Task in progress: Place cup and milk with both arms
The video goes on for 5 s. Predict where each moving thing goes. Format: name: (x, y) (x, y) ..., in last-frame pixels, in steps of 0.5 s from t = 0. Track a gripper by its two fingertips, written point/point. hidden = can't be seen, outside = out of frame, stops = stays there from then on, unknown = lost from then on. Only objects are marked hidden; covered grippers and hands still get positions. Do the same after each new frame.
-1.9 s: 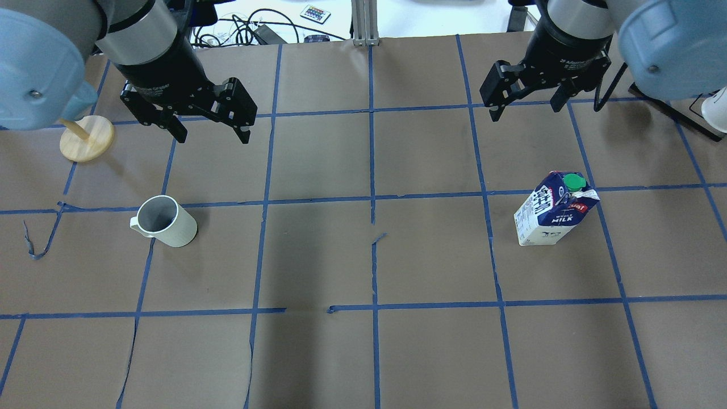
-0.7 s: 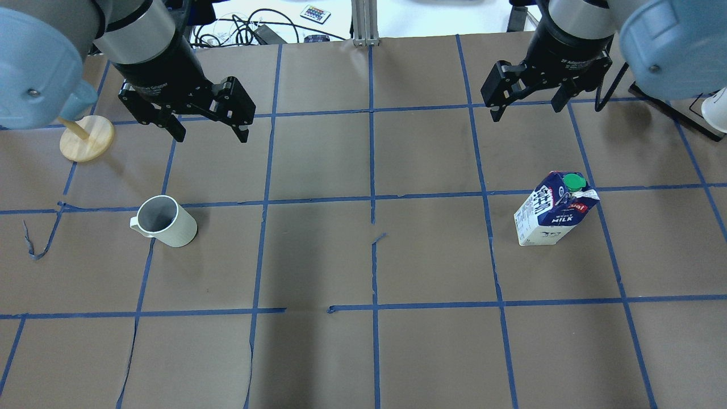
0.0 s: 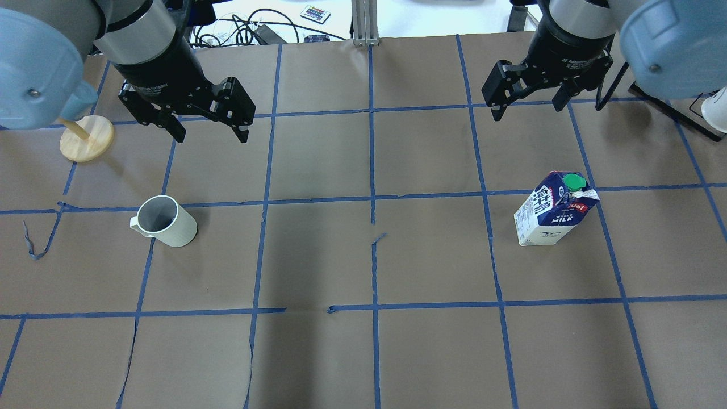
white mug: (165, 222) (165, 222) (165, 222) (165, 222) (165, 222) (165, 222) (165, 222) (170, 224) (198, 206) (278, 190) (354, 193)
robot's left gripper: (186, 138)/(244, 138) (186, 138)/(244, 138) (186, 139)/(244, 138) (188, 146)/(243, 145) (176, 172)/(223, 172) (173, 204)/(215, 205) (169, 221)/(208, 222) (183, 221)/(195, 221) (203, 207)/(205, 207) (293, 180)/(295, 180) (376, 190)/(378, 190)
robot's right gripper: (497, 115)/(553, 107) (498, 115)/(554, 107) (498, 115)/(554, 107) (499, 115)/(555, 107) (499, 115)/(555, 107) (499, 115)/(555, 107) (499, 115)/(555, 107) (499, 115)/(555, 107) (521, 111)/(576, 101) (553, 129)/(608, 126) (540, 176)/(590, 176)

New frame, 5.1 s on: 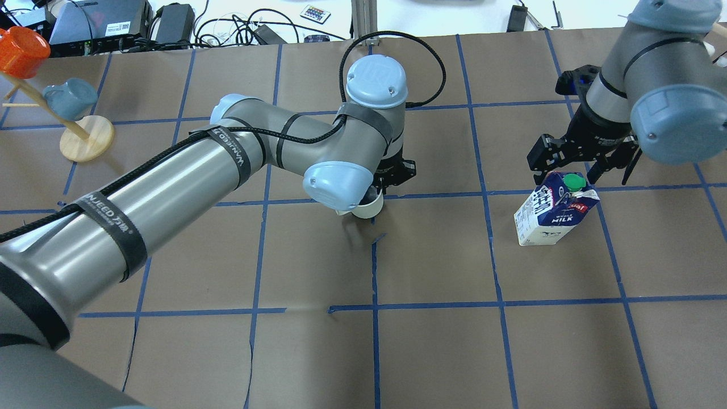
blue and white milk carton: (554, 209) (554, 209) (559, 211) (546, 188) (487, 157) (424, 154) (415, 161) (411, 171) (411, 177) stops
robot's left gripper: (380, 189)/(382, 189) (379, 183)/(390, 183) (324, 147)/(366, 144) (269, 141)/(321, 137) (196, 146)/(253, 145) (166, 133)/(224, 132) stops
robot's right gripper: (538, 180)/(588, 180) (537, 194)/(584, 193) (554, 199)/(577, 198) (549, 173)/(564, 173) (484, 138)/(499, 138) (419, 138)/(433, 139) (410, 145)/(423, 145) (407, 156)/(420, 156) (405, 164)/(421, 164) (393, 137)/(437, 137) (439, 83)/(495, 75)

